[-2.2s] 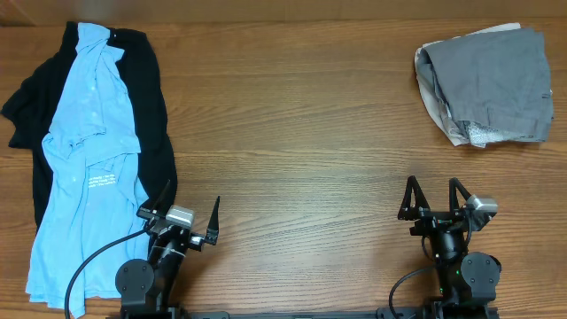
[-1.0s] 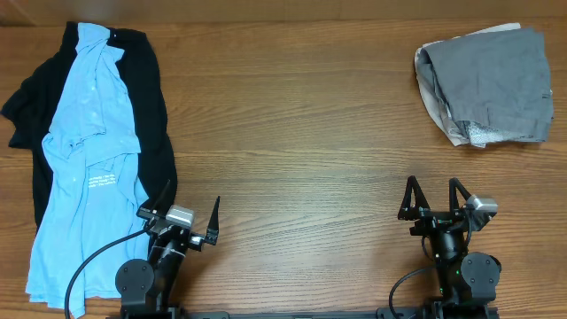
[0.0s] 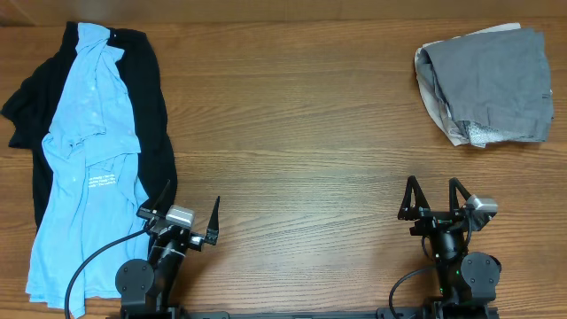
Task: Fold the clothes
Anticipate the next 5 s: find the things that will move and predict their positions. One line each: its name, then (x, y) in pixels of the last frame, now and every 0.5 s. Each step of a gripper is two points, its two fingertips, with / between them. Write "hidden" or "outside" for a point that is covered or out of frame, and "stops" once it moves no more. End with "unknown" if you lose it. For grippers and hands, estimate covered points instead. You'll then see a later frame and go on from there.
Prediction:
light blue T-shirt: (89, 180) (89, 180) (89, 180) (89, 180) (89, 180) (89, 180) (89, 180) (89, 180) (89, 180) (118, 170) (183, 151)
robot's left gripper: (170, 182)/(217, 197) (171, 182)/(217, 197) (163, 179)/(213, 194) (155, 140)/(204, 146) (113, 104)/(157, 95) (56, 147)/(96, 131) (71, 141)/(105, 130) (86, 137)/(103, 131) (95, 122)/(103, 119) (114, 61)/(115, 61) (235, 24)/(235, 24)
robot's right gripper: (411, 178)/(451, 180) (405, 180)/(445, 179) (397, 187)/(441, 177) (391, 155)/(433, 150) (366, 136)/(399, 136) (364, 138)/(393, 140) (365, 137)/(396, 139) (366, 135)/(396, 137) (366, 133)/(396, 135) (373, 131)/(392, 133) (408, 128)/(432, 130)

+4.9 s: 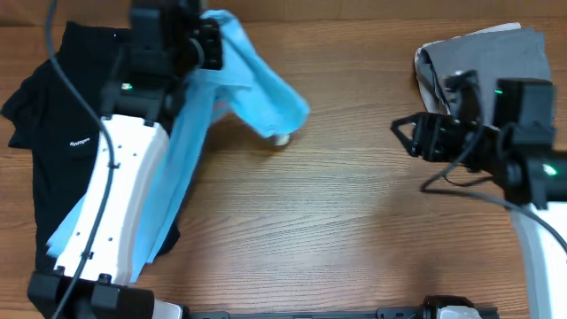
light blue T-shirt: (174, 151) (218, 151) (238, 164) (248, 178) (248, 180) (248, 180) (248, 180) (248, 180) (255, 179) (289, 175) (323, 171)
robot's left gripper: (215, 25)/(215, 25) (308, 40)/(308, 41) (369, 86)/(370, 86) (339, 98)/(371, 116) (212, 139)/(256, 146) (194, 141)/(243, 144) (199, 123)/(249, 121) (197, 122)/(245, 119) (197, 124)/(245, 120) (200, 107)/(249, 109) (222, 152)/(259, 163)
robot's right gripper: (395, 126)/(418, 128) (433, 139)/(459, 146) (451, 141)/(476, 152) (454, 142)/(481, 152) (449, 151)/(479, 164) (405, 143)/(432, 152) (403, 136)/(429, 146) (363, 161)/(384, 168) (371, 161)/(372, 161) (439, 93)/(440, 93) (452, 102)/(453, 102)

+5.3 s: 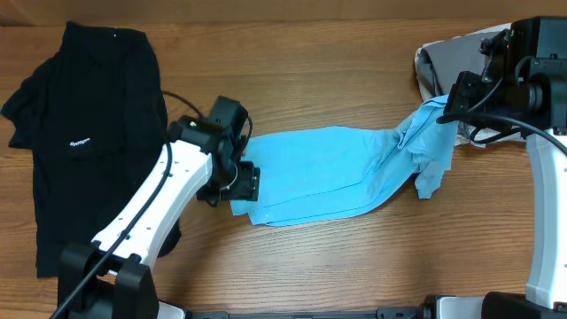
light blue T-shirt: (344, 168) (344, 168) (344, 168) (344, 169) (335, 169) (314, 168) (292, 166) (280, 166) stops
robot's left gripper: (223, 195)/(255, 195) (230, 220)/(249, 214) (231, 210)/(244, 206) (238, 209)/(238, 209) (225, 165)/(225, 165) (199, 91)/(199, 91) (179, 70)/(179, 69) (184, 73)/(185, 73) (188, 73)/(189, 73) (188, 79)/(188, 79) (188, 79)/(188, 79)
robot's right gripper: (450, 104)/(450, 104) (449, 106)/(449, 106) (449, 106)/(450, 106) (448, 106)/(451, 107) (447, 112)/(450, 113) (449, 114)/(452, 115) (448, 137)/(467, 142) (402, 169)/(416, 175) (398, 182)/(409, 190) (383, 182)/(395, 190) (388, 178)/(398, 184)

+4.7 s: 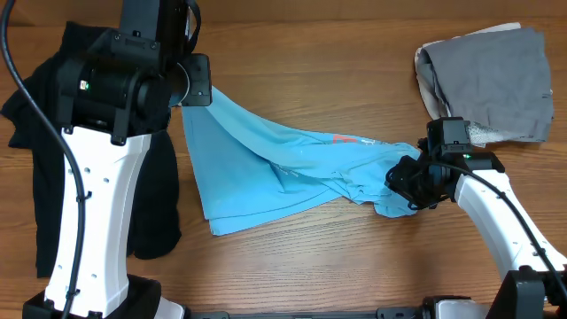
light blue T-shirt: (281, 167) (281, 167) (283, 165) (292, 154) (280, 212) (300, 201) (299, 138) (295, 129) (297, 137) (299, 145) (299, 147)
robot's left gripper: (188, 79)/(188, 79) (188, 79)/(188, 79) (185, 67)/(185, 67) (86, 65)/(86, 65) outside (115, 64)/(115, 64) (142, 10)/(142, 10) (165, 19)/(166, 19) (168, 58)/(168, 58) (151, 84)/(151, 84) (156, 101)/(156, 101)
robot's right gripper: (387, 183)/(399, 190) (392, 176)/(395, 178) (426, 130)/(427, 130) outside outside outside outside (409, 4)/(409, 4) (410, 55)/(410, 55) (420, 90)/(420, 90) (415, 118)/(416, 118)

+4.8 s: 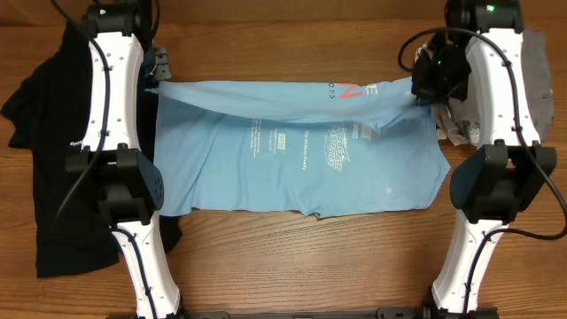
robot's left gripper: (149, 87)/(150, 87) (158, 117)/(164, 116) (140, 114)/(177, 109) (97, 68)/(154, 54) (134, 120)/(193, 112) (192, 161)/(236, 161) (208, 181)/(247, 182) (209, 180)/(247, 180) stops
robot's right gripper: (417, 106)/(417, 106) (413, 119)/(427, 123) (416, 116)/(431, 120) (447, 85)/(469, 91) (436, 177)/(457, 185) (406, 206)/(424, 217) (394, 213)/(408, 225) (395, 206)/(406, 215) (405, 208)/(405, 208) (413, 218)/(413, 218) (398, 165)/(398, 165)

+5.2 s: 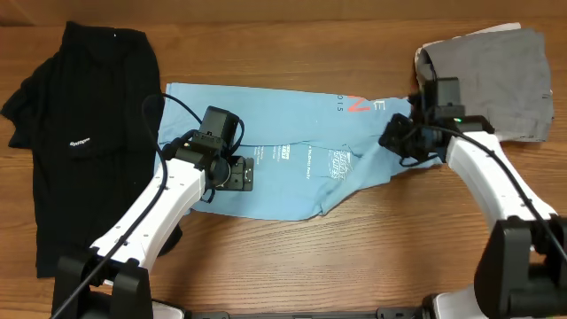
robot's left gripper: (207, 177)/(245, 177) (207, 177)/(245, 177) (207, 177)/(246, 177) (207, 176)/(246, 176) (207, 174)/(247, 175) (207, 175)/(247, 175) (193, 184)/(237, 185) (168, 194)/(215, 188) (143, 223)/(181, 201) (147, 228)/(171, 207) (151, 216)/(163, 206)
robot's right gripper: (382, 139)/(383, 139) (375, 114)/(375, 114) (371, 127)/(389, 137) (375, 157)/(389, 162) (370, 174)/(383, 176) (368, 174)/(368, 175) (393, 192)/(393, 192) (420, 195)/(420, 195) (420, 191)/(420, 191) stops

